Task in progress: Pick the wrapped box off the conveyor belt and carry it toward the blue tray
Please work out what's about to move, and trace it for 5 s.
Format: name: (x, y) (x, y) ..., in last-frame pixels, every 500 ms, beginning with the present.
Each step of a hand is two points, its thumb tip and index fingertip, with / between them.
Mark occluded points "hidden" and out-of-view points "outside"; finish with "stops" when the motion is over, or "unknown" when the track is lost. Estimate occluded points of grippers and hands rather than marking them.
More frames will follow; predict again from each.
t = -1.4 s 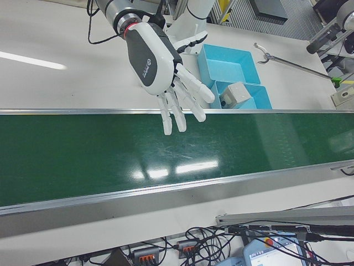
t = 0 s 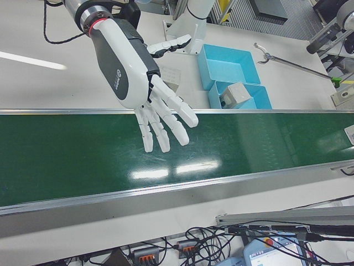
wrapped white box: (353, 134) (352, 133) (350, 133) (349, 132) (347, 132) (345, 132) (342, 131) (339, 131) (335, 131) (331, 131) (327, 131)
white five-fingered robot hand: (190, 37)/(195, 124) (194, 46)/(198, 132) (197, 54)/(200, 140) (196, 59)/(198, 145) (189, 59)/(187, 144) (187, 62)/(183, 146) (190, 70)/(187, 153) (195, 77)/(193, 160) (200, 85)/(202, 167) (201, 87)/(204, 168) (199, 87)/(202, 165)

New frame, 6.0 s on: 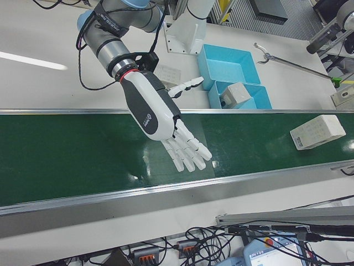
wrapped white box: (318, 132) (312, 132) (306, 133) (301, 133) (295, 133) (289, 133) (283, 133) (277, 134) (270, 134) (263, 134) (256, 135)
white five-fingered robot hand: (203, 79)/(210, 158) (202, 82)/(208, 161) (202, 85)/(207, 163) (202, 87)/(206, 166) (202, 87)/(206, 165) (203, 86)/(207, 164) (203, 89)/(208, 165) (203, 94)/(208, 167) (204, 98)/(208, 169) (204, 101)/(209, 170) (205, 105)/(210, 170)

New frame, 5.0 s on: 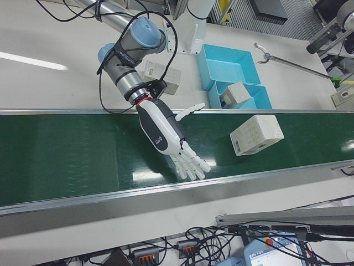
wrapped white box: (257, 135) (249, 135) (242, 135) (235, 135) (228, 135) (221, 135) (214, 135) (211, 132) (223, 116) (237, 97) (250, 77)
white five-fingered robot hand: (205, 105)/(210, 170) (205, 105)/(211, 170) (206, 105)/(211, 169) (207, 105)/(212, 169) (208, 106)/(214, 169) (210, 108)/(215, 169) (211, 110)/(216, 167) (212, 113)/(217, 153) (226, 97)/(229, 135) (242, 79)/(243, 116) (257, 59)/(257, 96)

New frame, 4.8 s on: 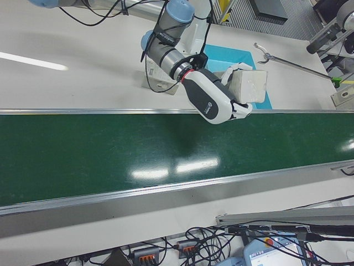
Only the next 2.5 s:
wrapped white box: (245, 86) (257, 65) (258, 55) (255, 52) (250, 56) (247, 58)
white five-fingered robot hand: (252, 68)/(251, 106) (264, 49)/(263, 83) (264, 37)/(267, 71) (262, 28)/(269, 65) (259, 23)/(272, 65) (257, 20)/(274, 65)

